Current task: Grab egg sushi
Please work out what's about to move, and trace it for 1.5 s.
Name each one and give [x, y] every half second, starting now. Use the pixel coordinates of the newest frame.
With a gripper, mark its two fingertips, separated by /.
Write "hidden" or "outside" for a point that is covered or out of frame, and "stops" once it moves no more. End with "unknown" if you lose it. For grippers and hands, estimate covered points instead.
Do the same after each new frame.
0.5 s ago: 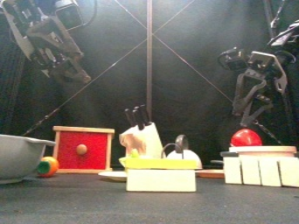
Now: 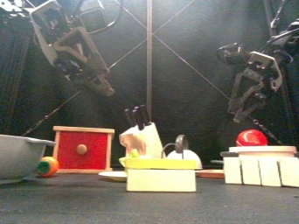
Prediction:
left gripper: [112, 94]/[99, 93] [136, 122]/[129, 122] [148, 138]/[141, 141] [152, 169]/[144, 163]

